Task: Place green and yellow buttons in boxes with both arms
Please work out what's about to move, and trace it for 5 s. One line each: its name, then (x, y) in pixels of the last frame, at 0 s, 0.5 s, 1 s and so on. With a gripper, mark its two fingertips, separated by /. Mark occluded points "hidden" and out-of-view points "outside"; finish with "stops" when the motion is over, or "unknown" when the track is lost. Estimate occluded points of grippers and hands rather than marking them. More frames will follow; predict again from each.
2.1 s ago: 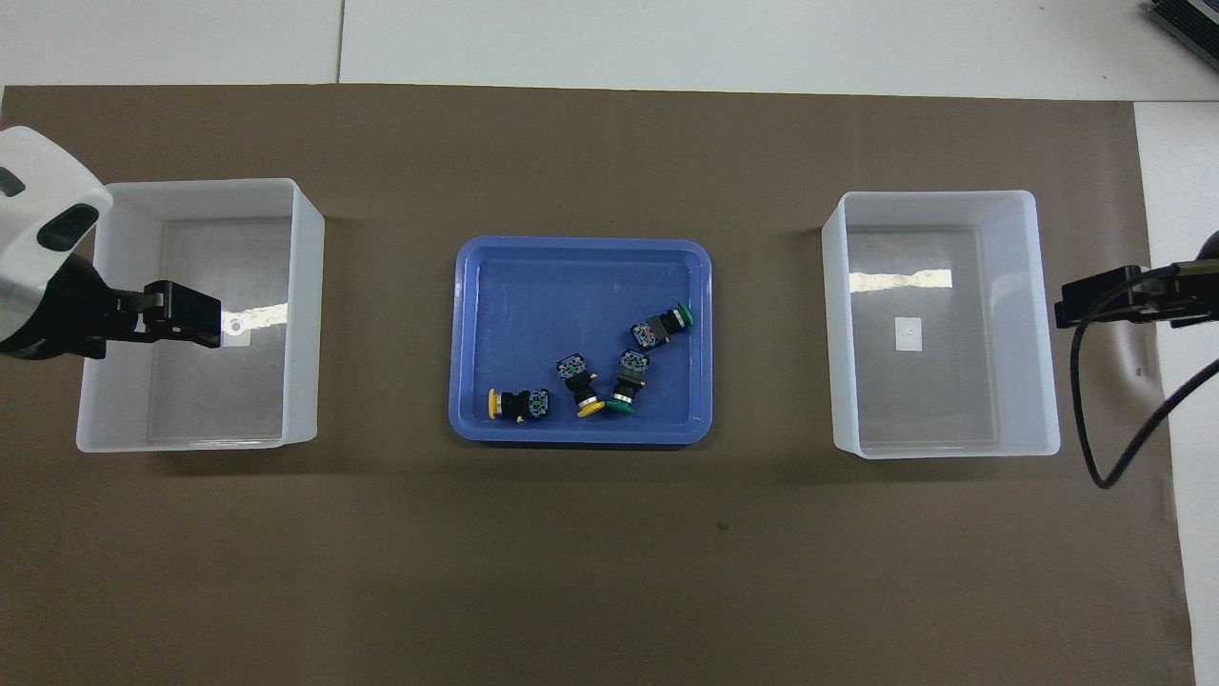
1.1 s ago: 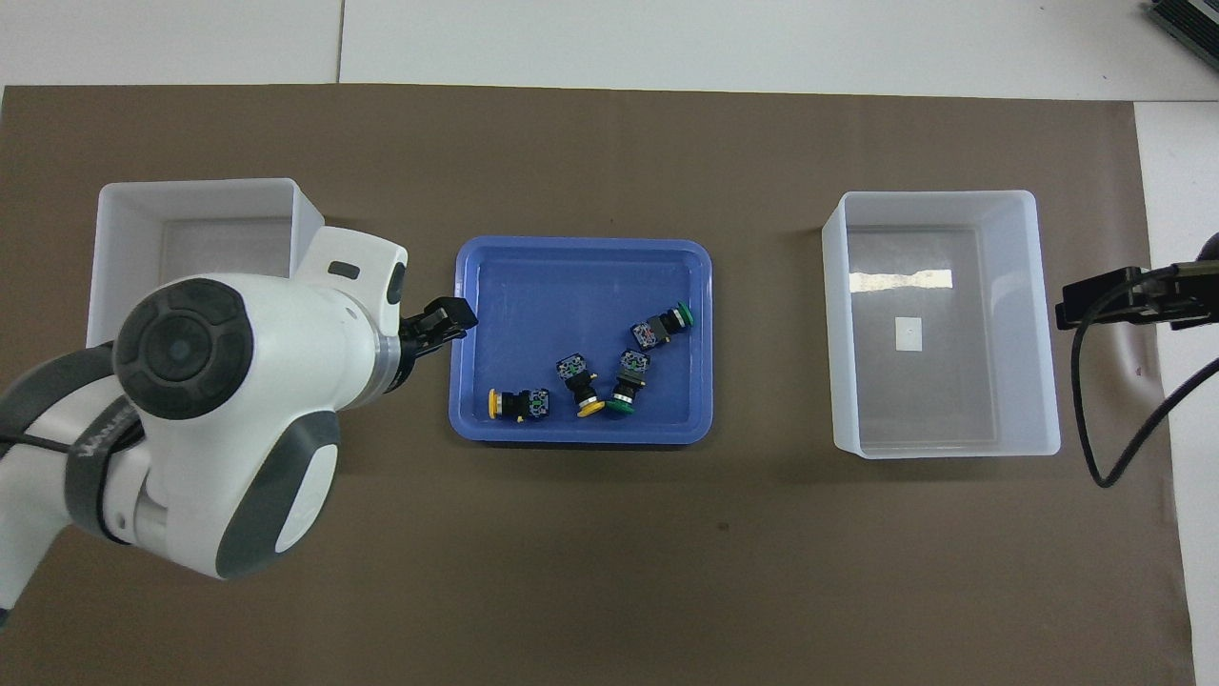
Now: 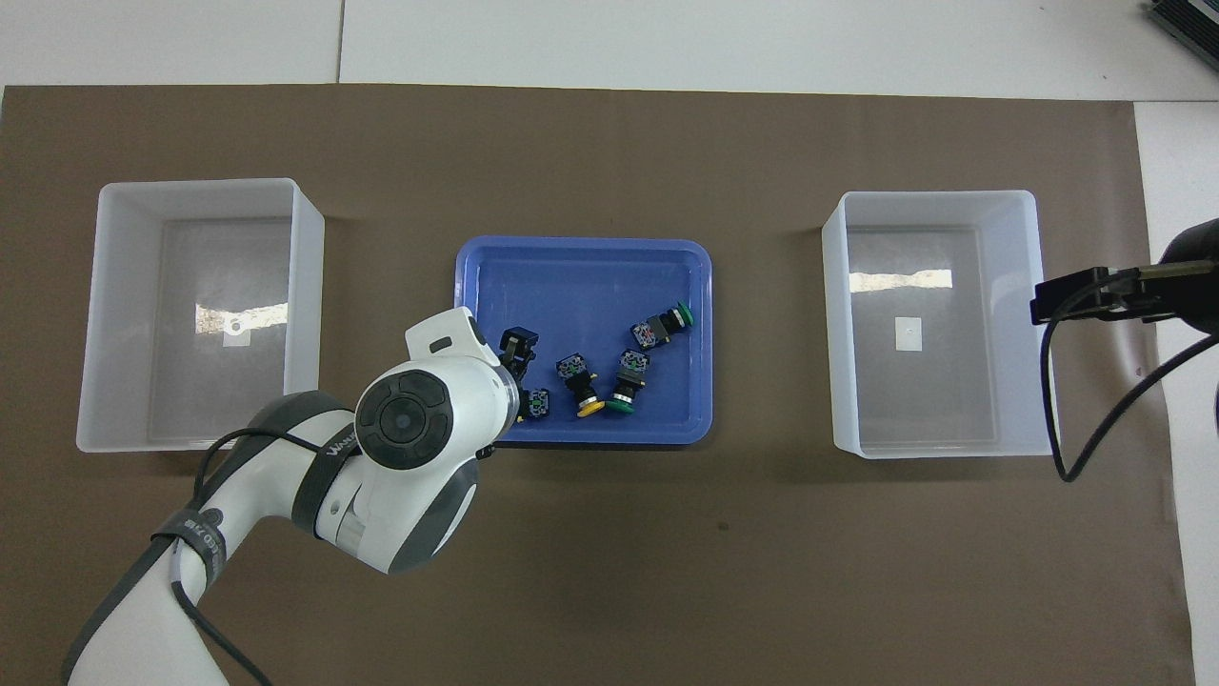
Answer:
yellow push button: (518, 404) (518, 404) (524, 398) (530, 389) (461, 331) (320, 306) (235, 298) (227, 312) (244, 320) stops
green push button: (629, 381) (629, 381) (629, 381) (629, 381) (629, 381) (629, 381) (629, 381) (629, 381) (632, 379) (690, 341) (872, 302)
robot's left gripper: (525, 352)/(500, 416) (537, 353)/(514, 415) (538, 362)/(521, 407) (535, 365)/(524, 394) (473, 296)/(456, 325) (342, 280)/(311, 298) (236, 287)/(201, 293) (250, 308)/(217, 307) (260, 317)/(229, 313) (271, 317)/(226, 311) (222, 290)/(155, 281)
robot's right gripper: (1145, 309)/(1040, 311) (1144, 309)/(1040, 312) (1144, 310)/(1039, 312) (1140, 310)/(1036, 312) (1011, 310)/(914, 293) (742, 335)/(671, 302) (673, 371)/(613, 342) (672, 390)/(613, 370) (657, 384)/(631, 376) (697, 345)/(668, 334) (897, 294)/(864, 292)

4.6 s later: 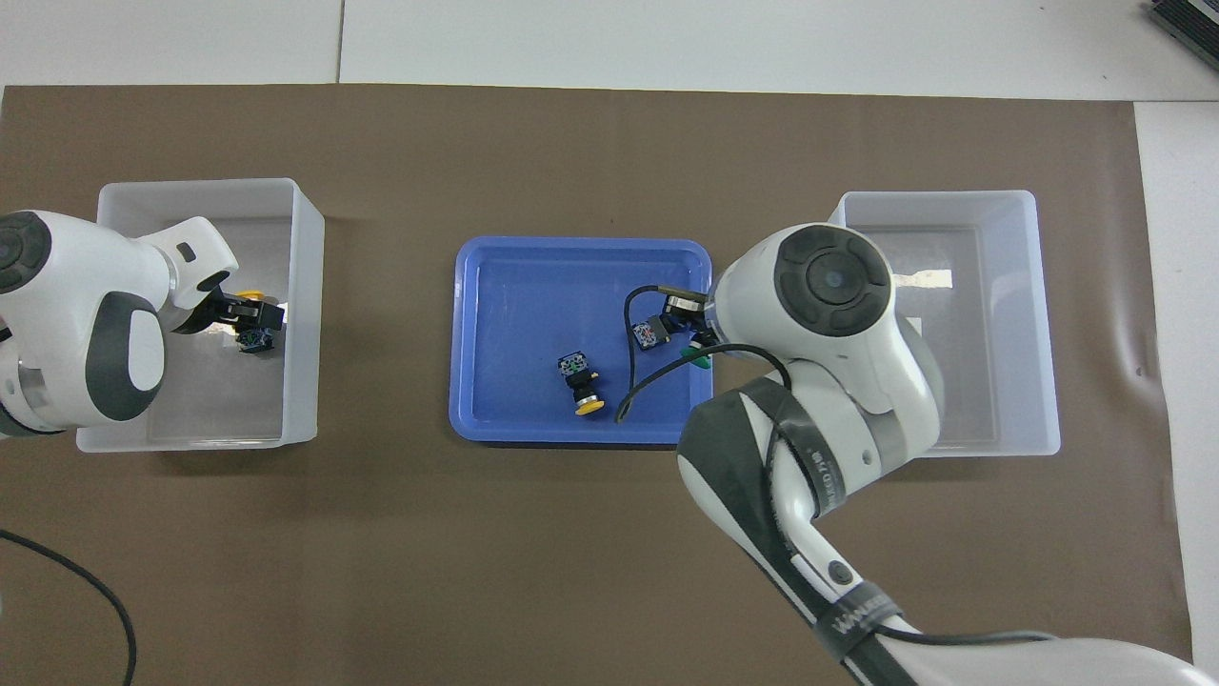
yellow push button: (579, 383) (579, 383) (579, 383) (579, 383) (579, 383) (579, 383) (579, 383) (579, 383) (576, 381) (504, 332) (340, 321)
green push button: (701, 333) (885, 305) (946, 315) (922, 307) (924, 301) hidden hidden hidden (924, 301) stops
robot's left gripper: (271, 317)/(220, 309) (213, 288)/(144, 278) (350, 297)/(274, 300) (491, 299)/(424, 318) (562, 333)/(505, 356) (602, 352)/(551, 376) (600, 350)/(553, 372) (592, 356)/(562, 370) (585, 355)/(559, 368) (507, 303)/(479, 318) (356, 296)/(323, 304)
robot's right gripper: (721, 335)/(691, 325) (922, 294)/(888, 292) (959, 309)/(929, 309) (947, 294)/(913, 294) (976, 278)/(906, 280) (920, 273)/(847, 259) (848, 304)/(793, 257) (745, 322)/(710, 258) (687, 341)/(665, 274) (664, 361)/(643, 299) (651, 362)/(633, 310)

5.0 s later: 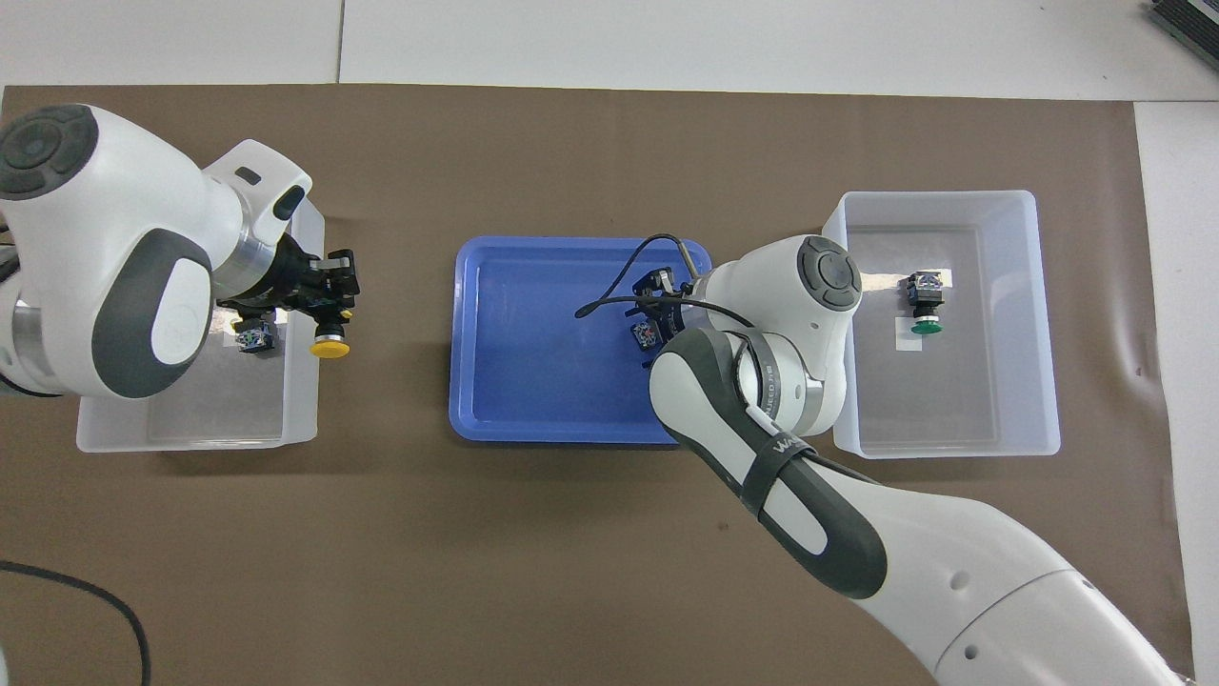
yellow push button: (329, 320) (184, 314) (162, 309) (171, 310) (180, 310) stops
green push button: (663, 326) (665, 322) (728, 310) (809, 329) (891, 348) (904, 353) stops
robot's left gripper: (348, 295)/(315, 303) (202, 291)/(169, 293) (178, 287)/(147, 287) (187, 289)/(153, 289) (161, 274)/(100, 275) (128, 282)/(47, 282) (141, 308)/(42, 302) (133, 311)/(32, 304) stops
robot's right gripper: (649, 361)/(632, 313) (638, 345)/(628, 316) (710, 334)/(687, 309) (897, 350)/(863, 347) (946, 380)/(915, 384) (926, 373)/(892, 379) (980, 318)/(906, 326) (1054, 301)/(964, 297) (1189, 325)/(1080, 312) stops

